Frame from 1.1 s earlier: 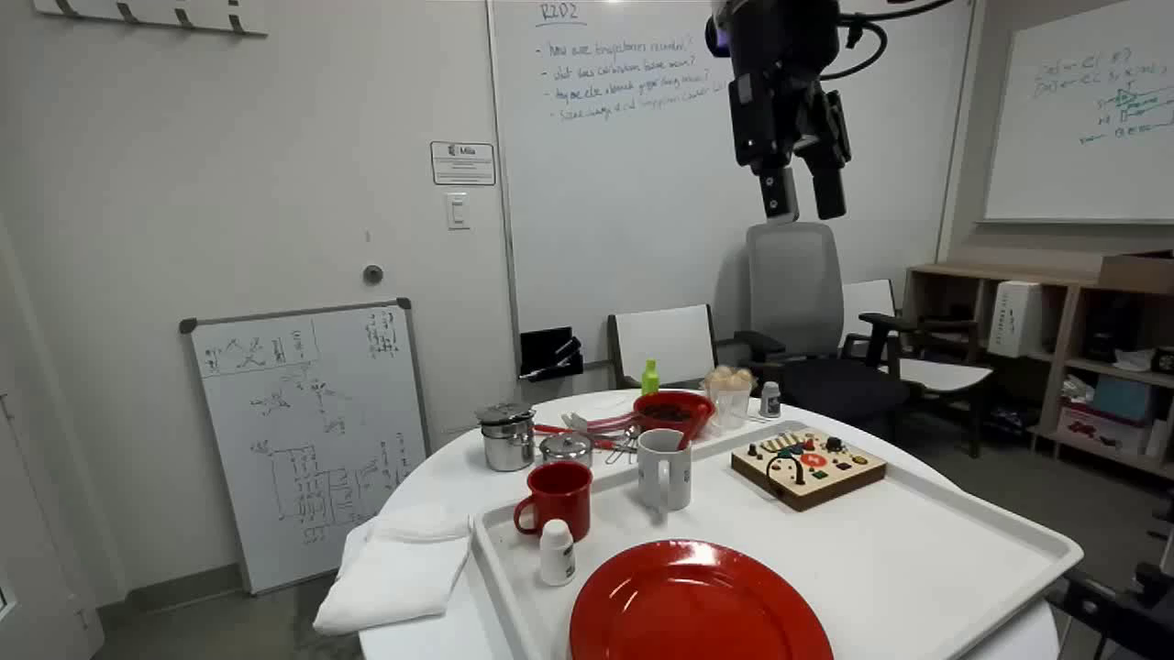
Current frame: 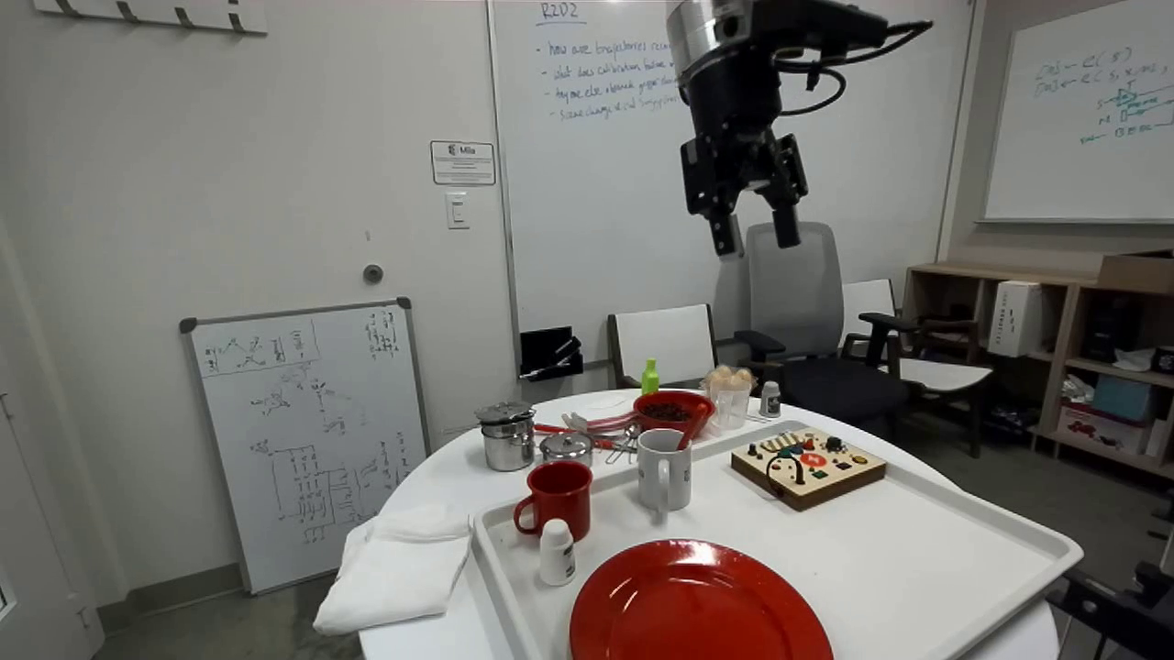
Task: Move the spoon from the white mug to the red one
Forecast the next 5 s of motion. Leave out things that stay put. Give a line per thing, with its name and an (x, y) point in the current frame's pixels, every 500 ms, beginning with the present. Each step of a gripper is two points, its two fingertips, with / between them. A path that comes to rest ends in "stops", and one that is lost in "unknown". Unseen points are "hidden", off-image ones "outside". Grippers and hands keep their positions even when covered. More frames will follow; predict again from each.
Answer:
red-handled spoon: (681, 453) (681, 453) (681, 453) (681, 453) (681, 453) (681, 453) (681, 453) (681, 452) (681, 451) (679, 446) (675, 419)
gripper: (788, 247)/(734, 262) (747, 277)/(690, 291) (727, 309)/(669, 321) (725, 332)/(668, 340) (738, 383)/(682, 385) (728, 403)/(673, 405) (727, 409)/(672, 411) (723, 420)/(681, 421) (707, 426)/(695, 426) (706, 423)/(695, 423) (704, 394)/(693, 395)

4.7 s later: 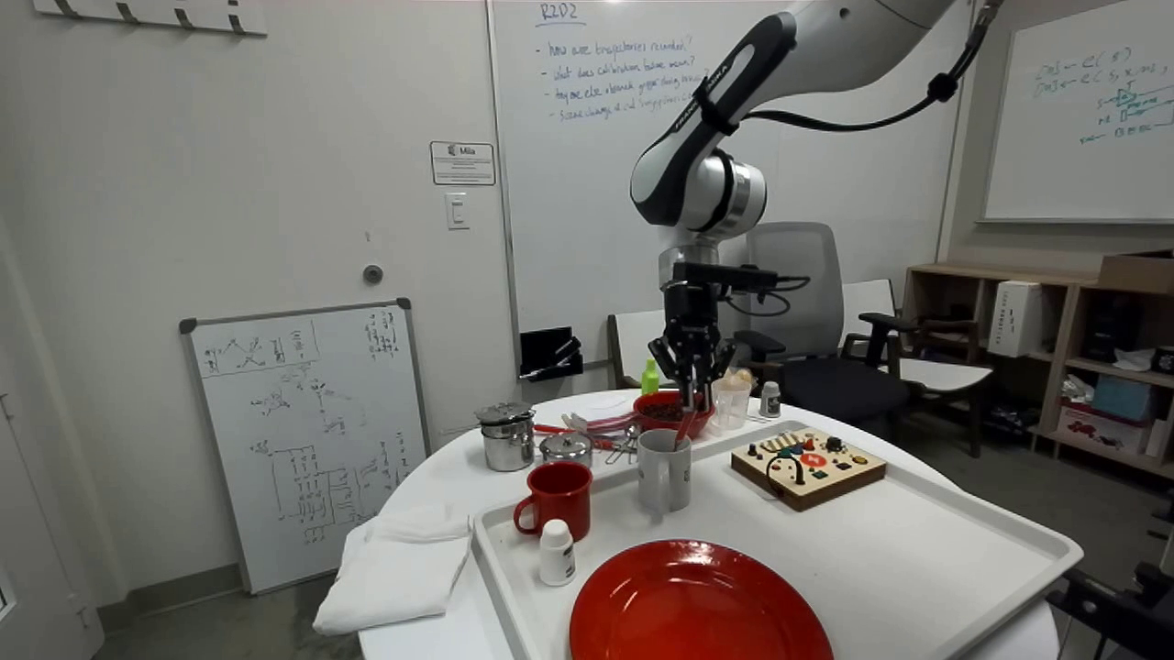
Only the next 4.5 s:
red-handled spoon: (677, 442) (673, 399) (660, 375) (651, 359) (635, 371) (612, 391) (595, 415) (587, 430) (585, 449) (581, 484)
gripper: (705, 413)/(693, 413) (703, 370)/(692, 371) (695, 324)/(684, 326) (678, 326)/(668, 329) (678, 327)/(668, 330) (645, 352)/(635, 356) (632, 376)/(622, 379) (622, 391)/(613, 395) (619, 410)/(610, 413) (624, 415)/(602, 425)

